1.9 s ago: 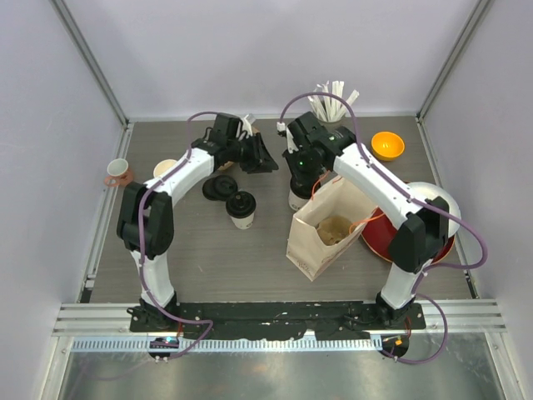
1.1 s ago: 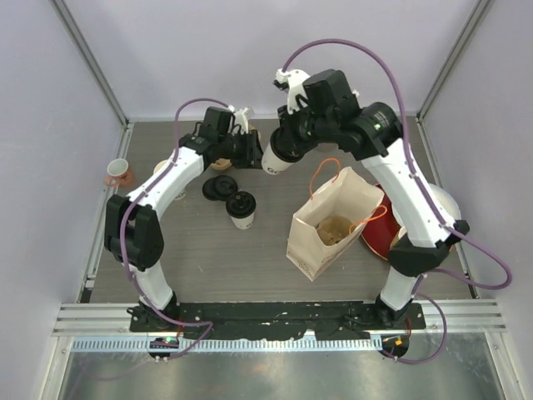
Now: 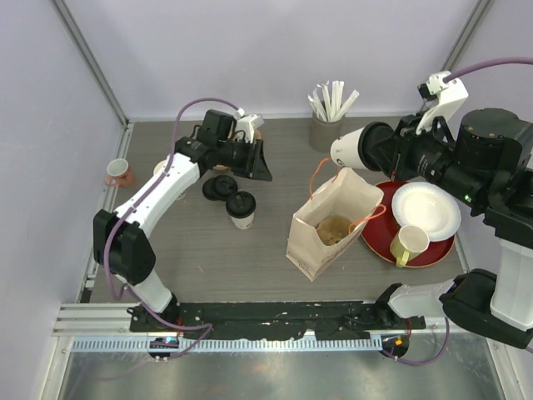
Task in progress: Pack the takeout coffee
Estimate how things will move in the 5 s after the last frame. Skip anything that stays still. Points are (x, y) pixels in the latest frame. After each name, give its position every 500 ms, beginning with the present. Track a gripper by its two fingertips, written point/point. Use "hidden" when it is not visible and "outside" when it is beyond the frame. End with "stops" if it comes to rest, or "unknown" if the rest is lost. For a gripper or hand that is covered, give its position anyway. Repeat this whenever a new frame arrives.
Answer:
white coffee cup with black lid: (361, 148) (338, 180) (338, 180) (335, 178) (330, 178) (320, 180) (313, 186) (303, 201) stops
paper bag with orange handles: (331, 225) (331, 225) (328, 222) (326, 219) (321, 218) (308, 215) (294, 214) (292, 216) (290, 216) (289, 216) (293, 210)
robot's left gripper: (265, 176)/(272, 178) (273, 170)/(280, 174) (294, 189)/(302, 196) (300, 189)/(307, 196) (298, 191)/(298, 191) (286, 196)/(286, 196) (281, 198)/(282, 198) stops
robot's right gripper: (368, 147)/(371, 146) (339, 176)/(341, 175) (339, 179)/(341, 178) (335, 181)/(337, 179) (332, 182)/(334, 181) (325, 184)/(327, 183) (312, 189)/(314, 188) (303, 196)/(305, 195) (303, 201)/(304, 201) (298, 199)/(305, 196) (294, 187)/(306, 182)

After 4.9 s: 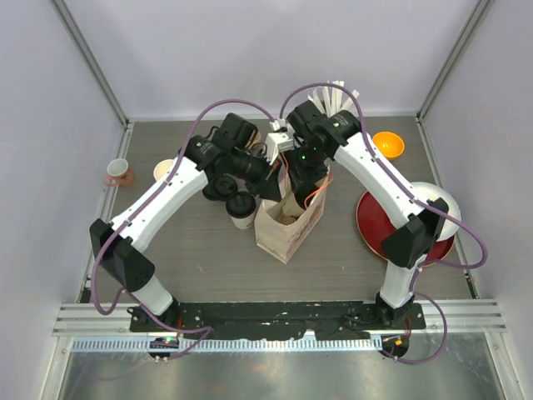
white coffee cup with black lid: (300, 202) hidden (316, 192) (298, 196) hidden hidden hidden hidden hidden hidden hidden
paper bag with orange handles: (290, 215) (311, 185) (317, 194) (308, 195) (296, 185) (288, 174) (283, 169) (281, 169) (277, 169) (273, 170) (276, 180)
robot's left gripper: (282, 199)/(282, 199) (283, 192)/(283, 192) (285, 194)/(285, 194) (284, 201)/(284, 201) (278, 207)/(278, 207) (277, 192)/(277, 192) (267, 183)/(267, 183) stops
robot's right gripper: (294, 191)/(305, 186) (299, 182)/(312, 176) (299, 184)/(313, 178) (294, 188)/(308, 181) (291, 192)/(311, 186) (280, 177)/(302, 177) (266, 187)/(290, 185) (270, 187)/(281, 185) (277, 159)/(287, 156) (267, 153)/(280, 150) (263, 173)/(283, 167)

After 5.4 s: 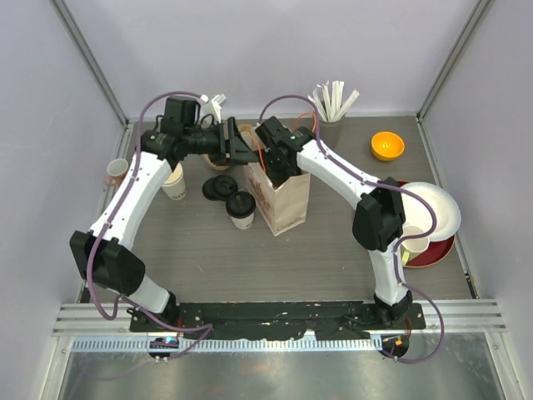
white coffee cup with black lid: hidden hidden hidden hidden hidden hidden hidden hidden (285, 208) (289, 194) (296, 168)
paper bag with orange handles: (279, 187) (286, 198) (289, 202) (291, 202) (294, 201) (293, 201) (293, 200) (291, 200) (290, 201) (291, 203) (293, 205)
robot's left gripper: (248, 161)/(258, 158) (241, 151)/(251, 148) (237, 163)/(250, 160) (239, 166)/(253, 163) (240, 160)/(253, 158) (241, 158)/(254, 157) (247, 153)/(265, 155) (259, 167)/(262, 168) (260, 169)/(260, 169) (262, 171)/(262, 171) (261, 170)/(265, 172)
robot's right gripper: (265, 187)/(285, 181) (280, 212)/(301, 202) (277, 209)/(300, 198) (274, 214)/(292, 206) (277, 205)/(286, 201) (282, 176)/(290, 172) (279, 200)/(300, 189) (277, 218)/(299, 206) (283, 219)/(294, 214) (281, 187)/(290, 183) (280, 162)/(291, 157)

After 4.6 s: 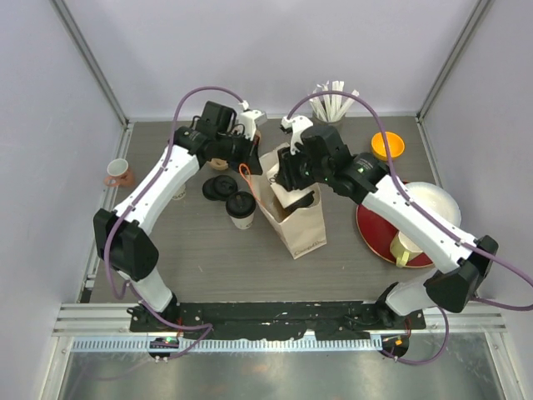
white coffee cup with black lid: (291, 188) (297, 162) (304, 142) (289, 154) (272, 168) (264, 178) (267, 178) (270, 173) (274, 168) (275, 162) (274, 162)
robot's left gripper: (263, 172)/(263, 172) (259, 164)/(268, 170) (257, 141)/(270, 153) (227, 119)/(239, 157) (244, 140)/(251, 171) (246, 157)/(249, 167) (249, 163)/(252, 169) (246, 162)/(248, 163) (247, 159)/(249, 159) (248, 153)/(249, 152) (248, 153)/(249, 153)
robot's right gripper: (280, 179)/(290, 175) (282, 155)/(293, 150) (300, 127)/(311, 127) (282, 143)/(291, 138) (255, 160)/(261, 155) (252, 165)/(258, 160) (256, 170)/(265, 164) (254, 154)/(276, 145) (276, 135)/(298, 113) (322, 166)/(333, 143) (300, 158)/(305, 144)

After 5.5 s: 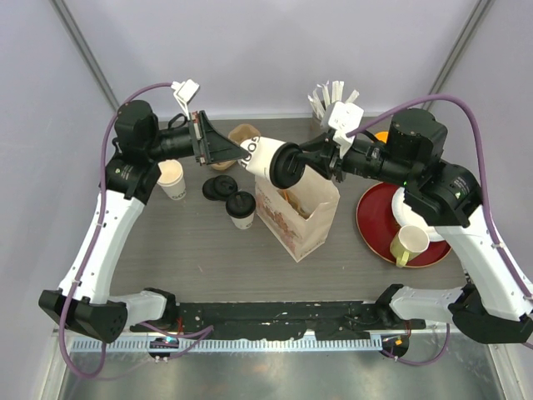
white coffee cup with black lid: (273, 162) (272, 164) (273, 168) (289, 151) (297, 137) (296, 168) (305, 195) (313, 212) (317, 218) stops
robot's left gripper: (247, 152)/(248, 152) (247, 154)/(248, 153) (246, 150)/(251, 148) (241, 136)/(249, 136) (241, 159)/(250, 177) (253, 177)/(248, 208) (265, 174)/(258, 204) (268, 190)/(259, 212) (266, 192)/(256, 217) (255, 187)/(251, 214) (255, 189)/(251, 217)
robot's right gripper: (295, 155)/(299, 146) (295, 158)/(296, 156) (299, 161)/(300, 158) (316, 150)/(318, 148) (324, 135)/(326, 134) (309, 163)/(311, 162) (317, 190)/(319, 190) (316, 215)/(318, 214) (318, 224)/(320, 223) (318, 224)/(321, 223) (308, 221)/(320, 216)

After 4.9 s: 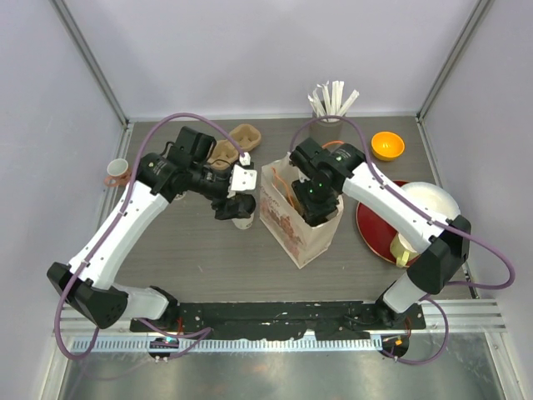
white coffee cup with black lid: (241, 210) (241, 210) (241, 210) (241, 210) (241, 210) (241, 210) (241, 210) (241, 210) (240, 210) (232, 212) (225, 206)
robot's left gripper: (255, 189)/(251, 217) (255, 189)/(252, 217) (255, 191)/(253, 218) (244, 188)/(248, 205) (216, 189)/(234, 197) (193, 192)/(214, 191) (180, 199)/(201, 196) (182, 204)/(202, 201) stops
robot's right gripper: (309, 222)/(320, 217) (302, 216)/(322, 208) (298, 204)/(321, 196) (295, 181)/(321, 173) (300, 149)/(325, 141) (236, 126)/(251, 116) (228, 182)/(235, 173) (231, 197)/(237, 186) (235, 198)/(238, 190) (236, 197)/(237, 196) (228, 186)/(228, 185)

